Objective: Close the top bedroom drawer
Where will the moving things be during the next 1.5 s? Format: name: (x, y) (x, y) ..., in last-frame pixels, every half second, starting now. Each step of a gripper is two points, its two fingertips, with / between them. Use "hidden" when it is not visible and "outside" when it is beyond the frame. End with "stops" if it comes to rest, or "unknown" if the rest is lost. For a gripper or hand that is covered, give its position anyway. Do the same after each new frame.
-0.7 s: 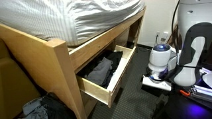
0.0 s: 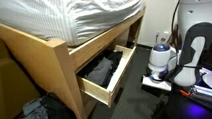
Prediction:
gripper: (157, 88)/(144, 85) (156, 87)/(144, 83) (155, 66)/(144, 63) (149, 66)/(138, 62)

